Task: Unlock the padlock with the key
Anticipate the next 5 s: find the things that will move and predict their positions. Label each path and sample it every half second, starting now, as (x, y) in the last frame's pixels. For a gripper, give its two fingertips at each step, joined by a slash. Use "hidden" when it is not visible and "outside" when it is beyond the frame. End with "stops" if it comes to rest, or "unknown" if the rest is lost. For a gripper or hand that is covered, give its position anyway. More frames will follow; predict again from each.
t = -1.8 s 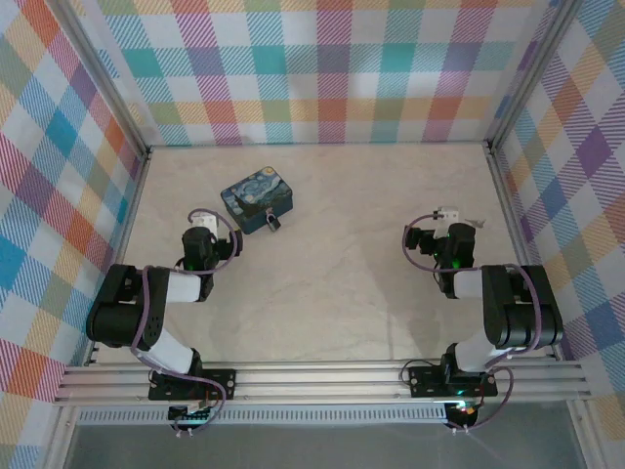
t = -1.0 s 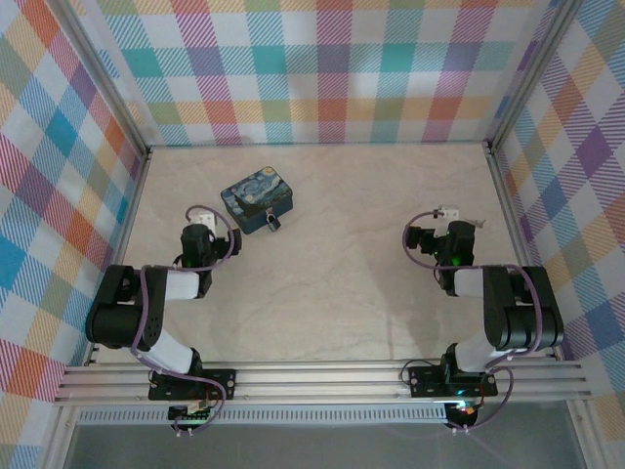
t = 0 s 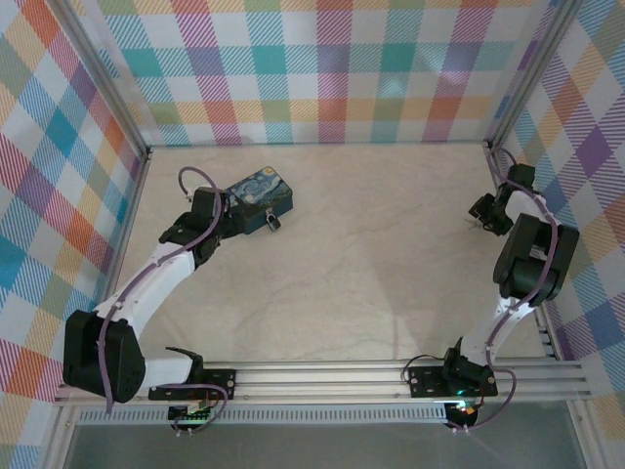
blue painted tin box: (257, 199) (257, 199) (257, 199) (257, 199) (257, 199) (257, 199) (256, 198) (259, 216) (261, 242) (261, 252) (261, 250)
small dark padlock: (273, 222) (273, 222) (273, 222) (273, 222) (273, 222) (273, 222) (273, 221) (281, 231) (288, 243) hidden hidden
small keys on a ring: (474, 224) (474, 224) (474, 224) (473, 224) (437, 222) (373, 253) (350, 270) stops
robot's left gripper: (199, 224)/(232, 215) (196, 227)/(230, 218) (197, 228)/(231, 219) (195, 225)/(230, 217) (199, 226)/(233, 218) (221, 216)/(254, 207) (220, 206)/(249, 194) (223, 219)/(248, 206) (226, 270)/(254, 256) (220, 249)/(250, 235) (231, 242)/(256, 229)
robot's right gripper: (476, 214)/(489, 225) (476, 212)/(486, 220) (473, 217)/(479, 222) (474, 221)/(475, 222) (447, 217)/(447, 218) (351, 253)/(351, 253) (343, 262)/(356, 262) (337, 245)/(353, 246) (338, 246)/(351, 247) (315, 246)/(327, 248) (269, 264)/(280, 262)

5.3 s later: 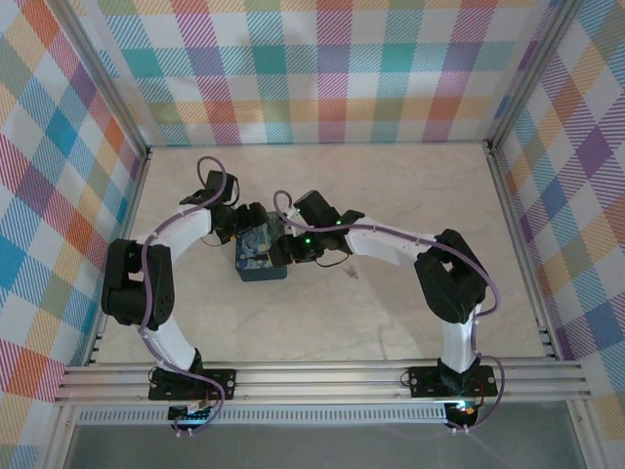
robot's left gripper: (238, 233)/(262, 220) (249, 224)/(272, 213) (237, 215)/(263, 206) (236, 245)/(265, 237) stops
robot's right gripper: (272, 260)/(286, 258) (269, 264)/(283, 263) (299, 259)/(313, 259) (351, 260)/(363, 261) (349, 269)/(359, 269) (348, 271)/(360, 270) (347, 283)/(361, 282) (349, 281)/(362, 280) (348, 263)/(359, 261) (349, 264)/(361, 262) (349, 269)/(359, 268)

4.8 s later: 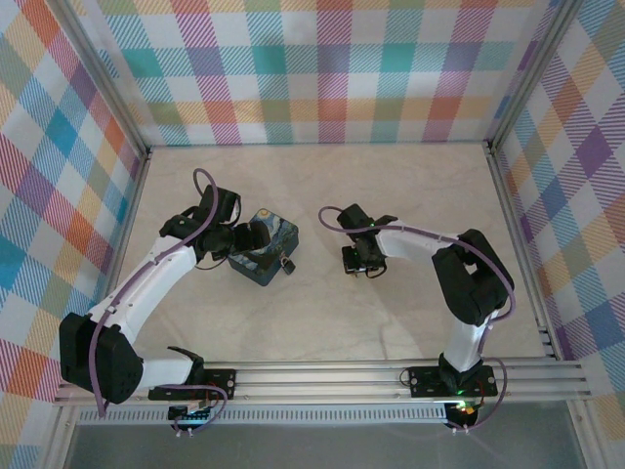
small keys on a ring: (353, 273) (353, 274) (355, 275) (357, 277) (346, 269) (330, 260) stops
robot's left gripper: (234, 247)/(264, 239) (234, 247)/(263, 239) (234, 247)/(263, 239) (262, 253)/(289, 249) (293, 250)/(309, 244) (315, 259)/(324, 259) (321, 257)/(330, 257) (323, 258)/(331, 258) (329, 260)/(329, 260) (321, 259)/(321, 259) (322, 256)/(322, 256)
robot's right gripper: (351, 268)/(361, 267) (350, 269)/(357, 268) (356, 271)/(357, 271) (351, 269)/(351, 269) (347, 261)/(347, 261) (332, 248)/(332, 248) (328, 246)/(328, 246) (327, 245)/(327, 245) (328, 245)/(329, 246) (327, 242)/(332, 247) (327, 249)/(333, 255)

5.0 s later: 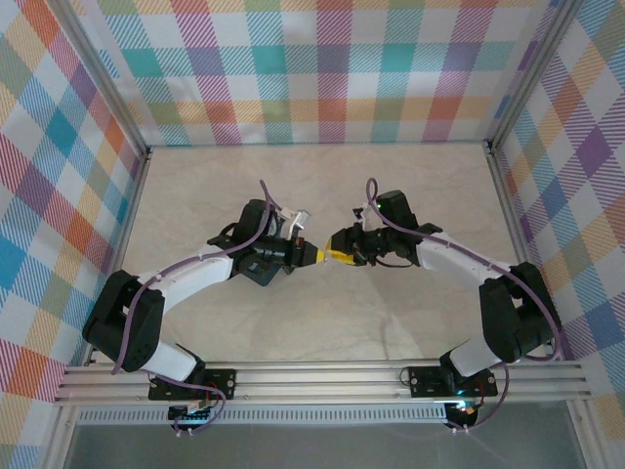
small keys on a ring: (327, 256) (327, 253) (328, 251) (328, 248) (327, 248) (327, 247) (328, 248) (329, 249) (328, 247) (324, 242) (320, 238)
robot's left gripper: (322, 256)/(322, 256) (323, 243)/(323, 243) (322, 244)/(323, 244) (324, 246)/(324, 246) (324, 244)/(324, 244) (325, 244)/(325, 244) (324, 246)/(325, 246) (317, 243)/(327, 240) (312, 251)/(319, 245) (313, 240)/(317, 236) (312, 241)/(316, 237)
robot's right gripper: (327, 249)/(333, 255) (329, 251)/(336, 251) (328, 247)/(333, 245) (326, 244)/(331, 241) (326, 247)/(330, 243) (326, 246)/(328, 244) (327, 245)/(327, 245) (334, 251)/(334, 251) (330, 244)/(330, 244) (327, 236)/(327, 236) (325, 234)/(325, 234)

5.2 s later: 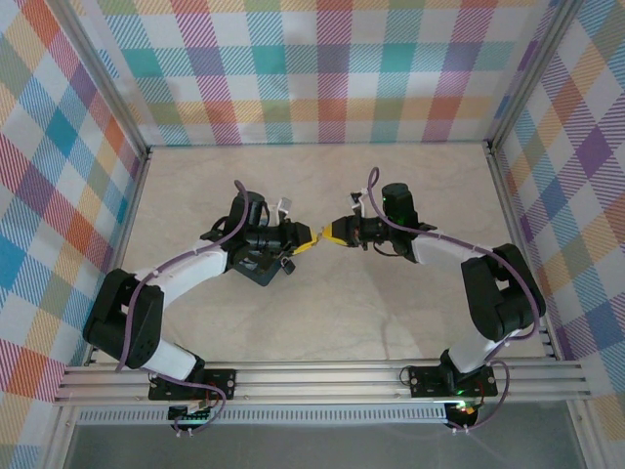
small keys on a ring: (318, 236) (318, 235) (318, 236) (318, 240) (317, 241) (317, 240) (317, 250) (317, 255) (318, 253) (320, 255) (323, 258)
robot's left gripper: (312, 241)/(315, 238) (310, 245)/(314, 241) (310, 244)/(313, 241) (309, 243)/(310, 241) (309, 243)/(312, 241) (310, 243)/(311, 243) (310, 251)/(310, 251) (313, 252)/(313, 252) (314, 251)/(314, 251) (314, 251)/(314, 251) (284, 243)/(301, 236)
robot's right gripper: (325, 233)/(325, 234) (324, 231)/(325, 231) (324, 233)/(324, 233) (325, 238)/(325, 238) (323, 241)/(323, 241) (321, 243)/(322, 244) (329, 228)/(333, 233) (324, 243)/(324, 245) (321, 250)/(320, 250) (321, 253)/(321, 253) (325, 256)/(325, 256)

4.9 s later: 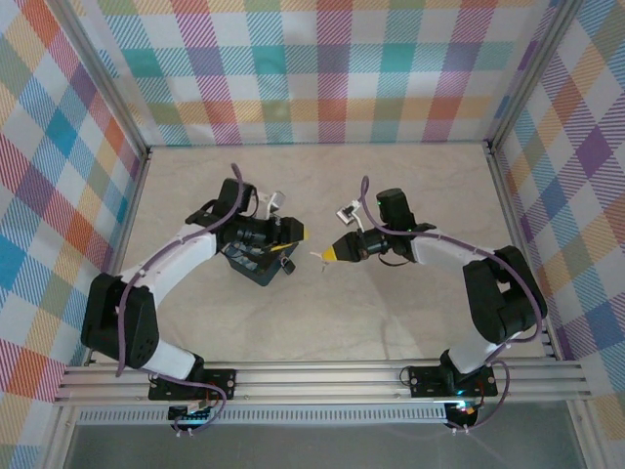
blue painted tin box: (262, 247) (262, 247) (262, 244) (262, 243) (262, 243) (262, 243) (262, 242) (267, 240) stops
small dark padlock: (287, 265) (287, 265) hidden hidden hidden hidden hidden hidden (295, 251) stops
small keys on a ring: (321, 259) (329, 256) (345, 252) (356, 250) (361, 249) (359, 251) (352, 257) (335, 258) (318, 258) (315, 257) (311, 256)
robot's left gripper: (292, 242)/(307, 237) (271, 266)/(295, 254) (276, 265)/(298, 251) (287, 273)/(309, 260) (283, 267)/(303, 256) (284, 265)/(295, 259) (285, 266)/(294, 262) (295, 257)/(302, 251) (298, 255)/(303, 247) stops
robot's right gripper: (325, 256)/(325, 256) (330, 254)/(330, 254) (351, 246)/(351, 246) (362, 246)/(362, 246) (364, 246)/(364, 246) (362, 247)/(362, 247) (354, 258)/(354, 258) (325, 266)/(325, 266) (320, 257)/(320, 257) (312, 259)/(312, 259) (310, 257)/(310, 257)

